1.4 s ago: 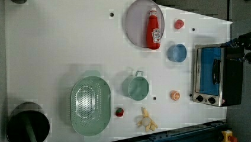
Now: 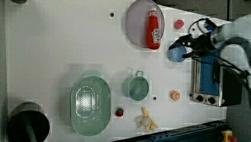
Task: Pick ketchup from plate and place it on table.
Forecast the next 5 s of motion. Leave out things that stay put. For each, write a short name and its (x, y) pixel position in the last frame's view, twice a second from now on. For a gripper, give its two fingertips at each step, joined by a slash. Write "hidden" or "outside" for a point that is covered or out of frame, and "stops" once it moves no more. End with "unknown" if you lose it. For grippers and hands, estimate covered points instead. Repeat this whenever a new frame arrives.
red ketchup bottle: (153, 31) (153, 31) (153, 31) (153, 31) (153, 31) (158, 36) (186, 30) (216, 41) (193, 65) (170, 78) (163, 77)
black robot gripper: (169, 49)/(182, 56) (157, 42)/(170, 46) (152, 34)/(165, 37) (148, 29)/(160, 31) (146, 30)/(158, 31) (150, 35)/(163, 35) (178, 27)/(194, 29) (207, 37)/(225, 40) (185, 62)/(199, 64) (164, 74)/(176, 76) (164, 68)/(176, 73)

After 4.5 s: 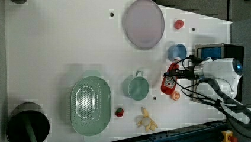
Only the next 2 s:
red ketchup bottle: (170, 78) (163, 77) (161, 75) stops
black robot gripper: (164, 75)/(176, 76) (164, 69)/(176, 74) (181, 50)/(194, 58) (209, 34)/(220, 48) (232, 33)/(243, 49)

